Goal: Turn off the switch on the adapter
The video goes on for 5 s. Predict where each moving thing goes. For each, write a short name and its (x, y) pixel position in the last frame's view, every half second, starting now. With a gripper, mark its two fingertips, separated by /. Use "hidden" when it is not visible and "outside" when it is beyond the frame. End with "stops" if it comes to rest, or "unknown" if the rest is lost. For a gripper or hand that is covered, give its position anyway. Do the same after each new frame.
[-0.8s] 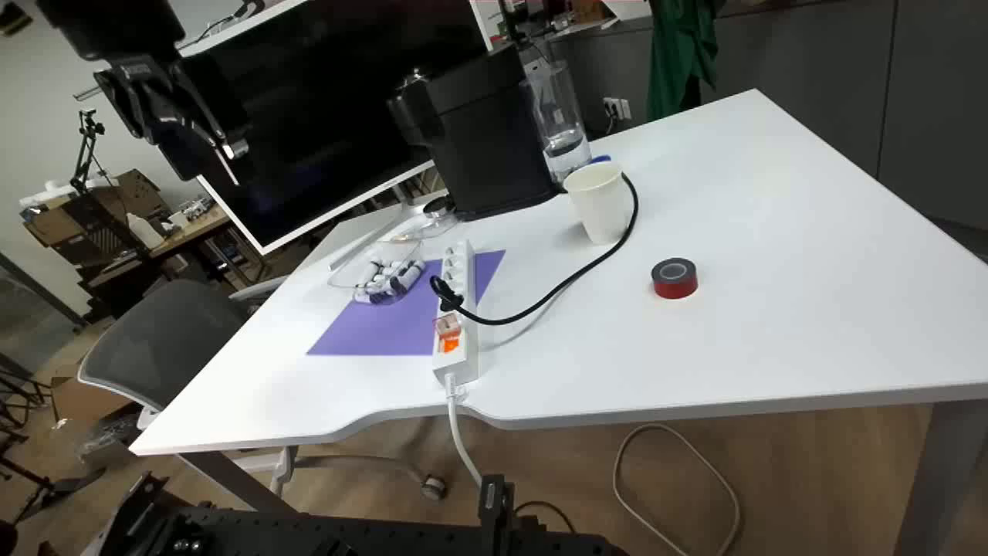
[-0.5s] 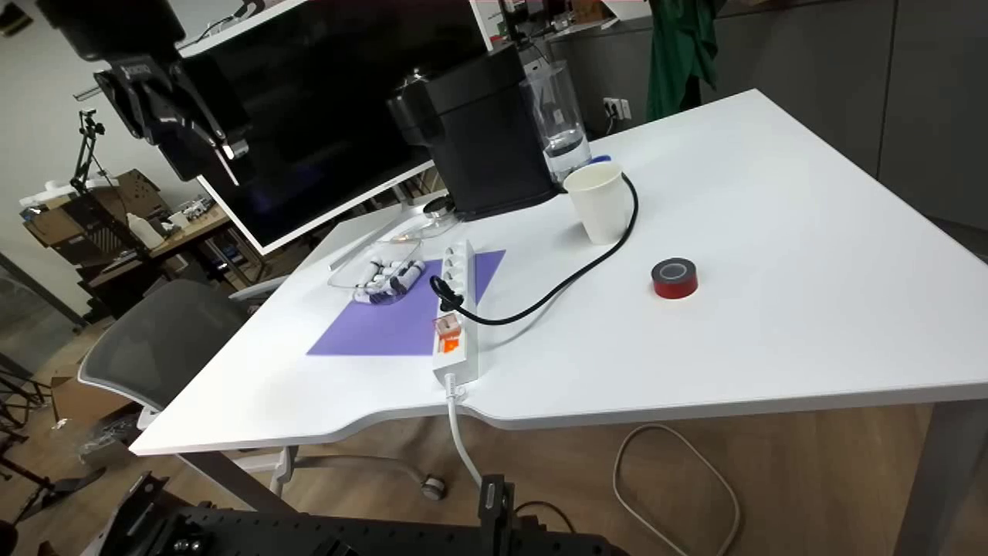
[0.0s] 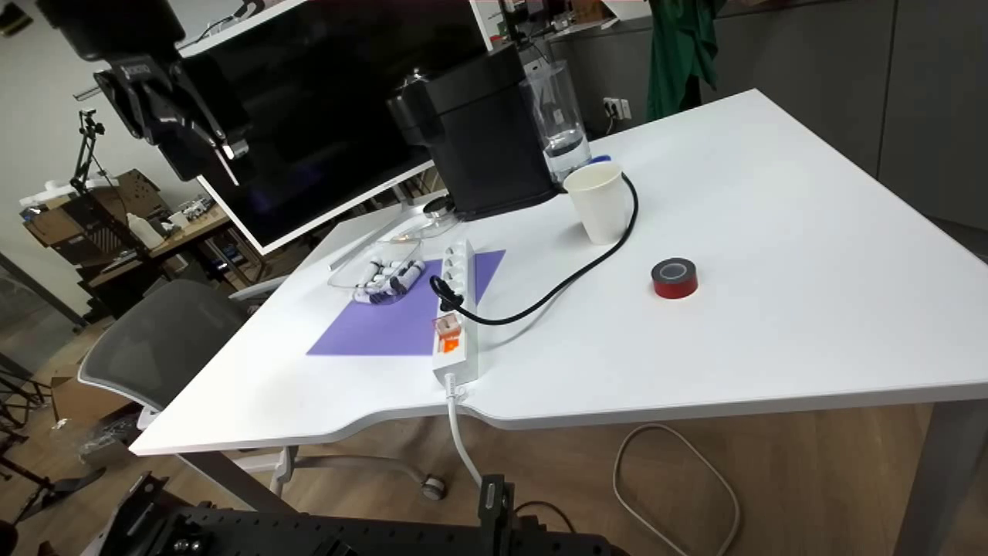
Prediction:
gripper: (247, 182)/(195, 178) (304, 162)/(252, 178) (365, 214)/(338, 227) (404, 275)/(403, 275) (410, 288)/(409, 288) (411, 312)/(411, 312) (428, 334)/(427, 335) (445, 347)/(444, 347) (448, 350)/(447, 350) (441, 342)/(441, 342) (451, 335)/(451, 335)

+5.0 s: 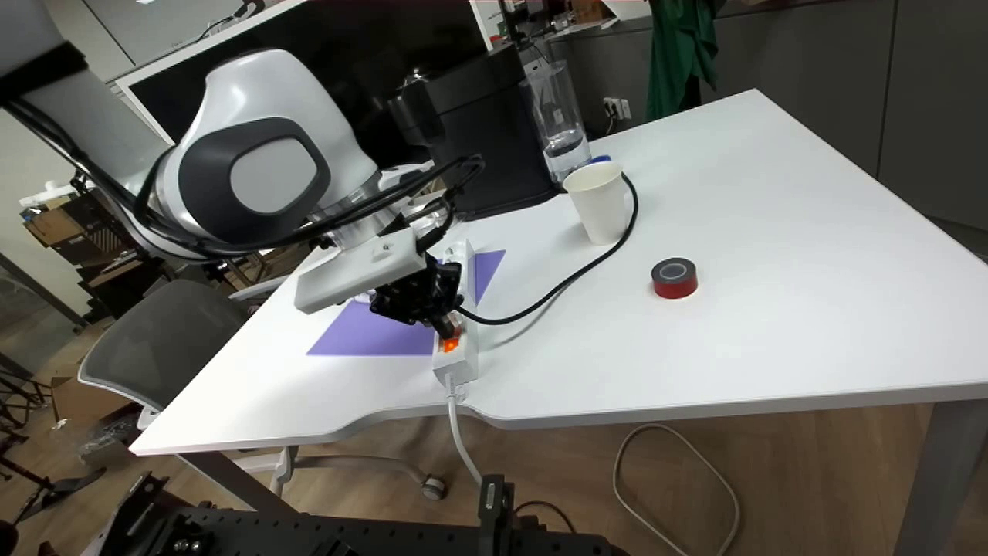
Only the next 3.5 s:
gripper: (451, 335)/(451, 335) (455, 337)/(455, 337) (454, 342)/(453, 342) (452, 344)/(451, 344) (453, 345)/(452, 345) (448, 345)/(448, 345) (431, 325)/(427, 327) (397, 261)/(364, 277)

